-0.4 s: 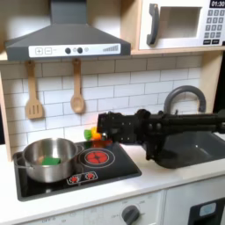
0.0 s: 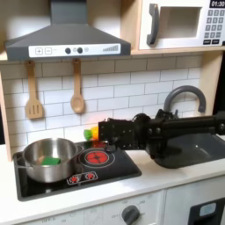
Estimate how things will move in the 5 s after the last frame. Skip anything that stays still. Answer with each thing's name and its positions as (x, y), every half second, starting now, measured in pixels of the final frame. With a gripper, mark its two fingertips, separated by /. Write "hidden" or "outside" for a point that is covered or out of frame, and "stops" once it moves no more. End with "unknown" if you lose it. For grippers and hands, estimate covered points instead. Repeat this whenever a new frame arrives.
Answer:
gripper: (175, 147)/(178, 125) (179, 144)/(180, 123) (188, 145)/(189, 124) (204, 144)/(206, 123) (218, 143)/(221, 123) (213, 142)/(216, 122) (184, 139)/(191, 119) (150, 141)/(163, 124) (142, 141)/(158, 130) (142, 156)/(158, 147) (143, 160)/(159, 152)

